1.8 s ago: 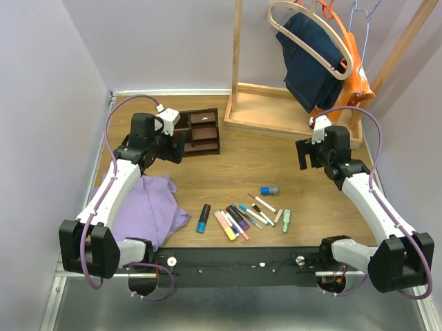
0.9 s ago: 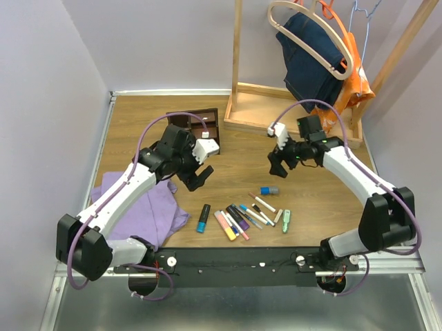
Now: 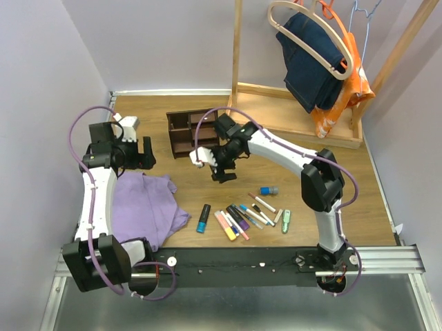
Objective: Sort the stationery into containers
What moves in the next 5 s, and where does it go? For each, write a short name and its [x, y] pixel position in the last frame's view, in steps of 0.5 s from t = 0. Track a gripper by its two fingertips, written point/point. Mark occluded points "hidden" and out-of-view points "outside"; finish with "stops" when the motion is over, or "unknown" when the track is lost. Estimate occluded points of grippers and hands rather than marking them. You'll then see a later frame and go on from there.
black highlighter with blue cap: [204, 218] [204, 218] [204, 218] [204, 218] [204, 220] [202, 182] [192, 133] [179, 105] [178, 109] [178, 124] [178, 123]
robot's left gripper: [133, 159]/[155, 160] [126, 155]/[147, 151] [124, 154]/[146, 150] [125, 157]/[147, 153] [123, 156]/[145, 153] [124, 156]/[146, 154] [133, 157]/[154, 156] [138, 160]/[158, 158] [139, 161]/[159, 159] [138, 161]/[158, 159] [142, 158]/[162, 161]
robot's right gripper: [220, 182]/[212, 165] [212, 201]/[198, 189] [207, 214]/[196, 207] [206, 222]/[195, 215] [206, 227]/[199, 223] [193, 203]/[192, 201] [189, 134]/[189, 132] [169, 103]/[170, 101] [172, 108]/[173, 106] [173, 119]/[178, 113] [200, 135]/[205, 126]

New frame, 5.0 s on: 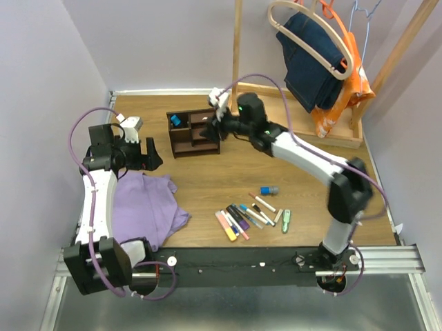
peach highlighter with yellow-orange cap: [225, 226] [225, 226] [225, 226] [225, 226] [225, 227] [223, 228] [222, 228] [218, 225] [215, 160] [188, 99] [187, 105]
robot's left gripper: [142, 158]/[162, 161] [159, 164]/[177, 174] [208, 186]/[207, 206] [226, 215]/[218, 224] [234, 226]/[228, 232] [228, 233]/[223, 238] [230, 232]/[225, 238] [229, 233]/[226, 237] [233, 156]/[233, 162] [188, 93]/[192, 96] [181, 99]/[185, 100]
robot's right gripper: [200, 135]/[206, 126] [239, 193]/[243, 186] [267, 143]/[275, 139] [293, 133]/[302, 131] [296, 136]/[304, 134] [296, 138]/[304, 136] [295, 139]/[303, 138] [293, 139]/[300, 138] [292, 132]/[298, 131] [291, 123]/[297, 122] [291, 121]/[297, 120]

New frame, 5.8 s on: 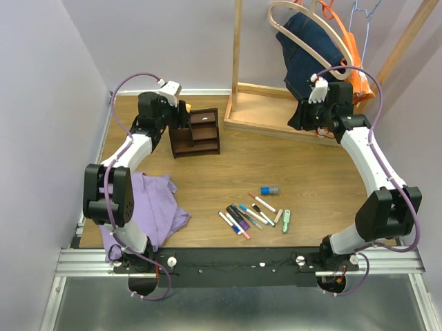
black highlighter with purple cap: [238, 217] [238, 217] [238, 217] [238, 217] [238, 217] [238, 217] [239, 216] [237, 216] [217, 165] [196, 115] [187, 106]
robot's left gripper: [176, 110]/[188, 114] [154, 108]/[176, 116] [165, 148]/[182, 161] [228, 195]/[223, 211] [246, 211]/[240, 220] [246, 220]/[241, 228] [249, 218]/[244, 226] [245, 221]/[244, 224] [232, 134]/[233, 138] [201, 104]/[204, 106] [188, 96]/[191, 98]
robot's right gripper: [289, 123]/[295, 122] [276, 137]/[283, 135] [241, 180]/[246, 177] [280, 131]/[287, 131] [296, 142]/[303, 142] [298, 141]/[305, 142] [297, 145]/[305, 145] [297, 145]/[305, 145] [293, 133]/[300, 133] [290, 116]/[296, 116] [287, 117]/[294, 117]

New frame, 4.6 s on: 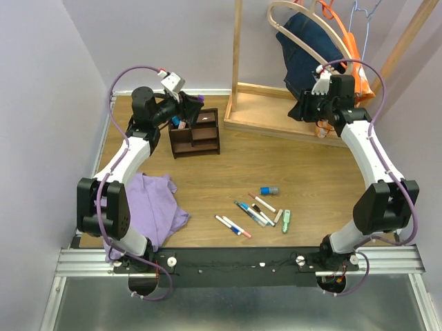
black highlighter with purple cap: [193, 108] [187, 107] [185, 112] [183, 120] hidden hidden [184, 125] [184, 125] [184, 125] [184, 125] hidden
white marker with dark blue cap: [228, 224] [228, 224] [228, 224] [228, 224] [228, 224] [228, 224] [228, 224] [228, 224] [228, 224] [228, 225] [222, 194]
robot's left gripper: [198, 99]/[201, 101] [187, 97]/[190, 99] [186, 103]/[189, 105] [181, 107]/[187, 110] [178, 102]/[186, 107] [208, 148]/[210, 163] [231, 210]/[227, 217] [232, 226]/[229, 231] [235, 226]/[232, 231] [240, 233]/[237, 238] [236, 234]/[235, 236]
robot's right gripper: [290, 114]/[296, 114] [287, 116]/[294, 116] [278, 117]/[285, 116] [274, 119]/[281, 117] [271, 121]/[278, 119] [268, 147]/[274, 144] [278, 152]/[284, 148] [296, 139]/[303, 135] [299, 143]/[306, 140] [299, 148]/[306, 145] [299, 148]/[306, 145]

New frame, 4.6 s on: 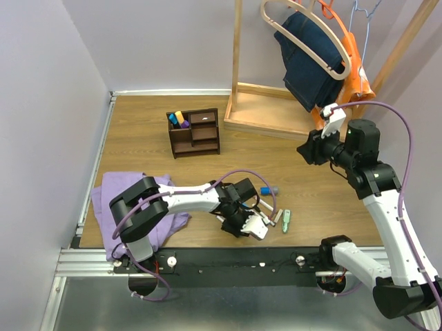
white marker with dark blue cap: [229, 226] [221, 186] [205, 139] [180, 102] [178, 110] [177, 118] [176, 123] hidden [176, 123] stops
robot's left gripper: [240, 234]/[238, 238] [233, 232]/[232, 234] [221, 127]/[222, 129] [174, 79]/[175, 80] [177, 92]/[178, 92] [176, 102]/[178, 102] [171, 110]/[178, 113] [179, 110]/[188, 121] [232, 206]/[227, 217] [236, 228]/[231, 236] [242, 228]/[237, 234]
robot's right gripper: [299, 148]/[306, 145] [299, 147]/[306, 144] [296, 141]/[302, 138] [302, 114]/[308, 113] [302, 109]/[308, 107] [297, 113]/[303, 111] [295, 120]/[301, 117] [297, 128]/[304, 126] [304, 141]/[311, 139] [313, 145]/[320, 142] [312, 150]/[319, 147]

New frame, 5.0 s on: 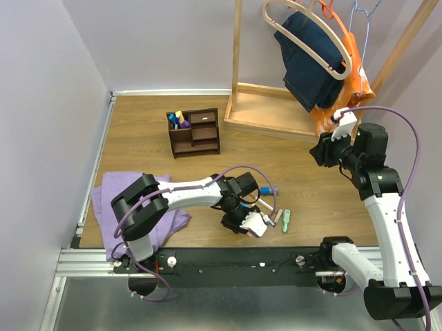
white marker with pink cap: [238, 225] [239, 228] [239, 230] [226, 215] [214, 129] [188, 96] [185, 103] [183, 111] [181, 120] stops
robot's left gripper: [242, 228]/[237, 234] [246, 233]/[242, 239] [249, 236]/[247, 238] [238, 223]/[238, 223] [223, 120]/[223, 120] [188, 83]/[188, 83] [184, 88]/[184, 88] [184, 98]/[184, 98] [178, 109]/[180, 110] [175, 106]/[179, 111] [230, 152]/[230, 166]
robot's right gripper: [311, 150]/[319, 147] [311, 151]/[318, 148] [310, 153]/[317, 151] [310, 153]/[317, 151] [306, 147]/[312, 145] [303, 127]/[310, 126] [302, 117]/[308, 115] [292, 119]/[298, 117] [286, 121]/[292, 118] [283, 124]/[289, 121] [303, 145]/[310, 142]

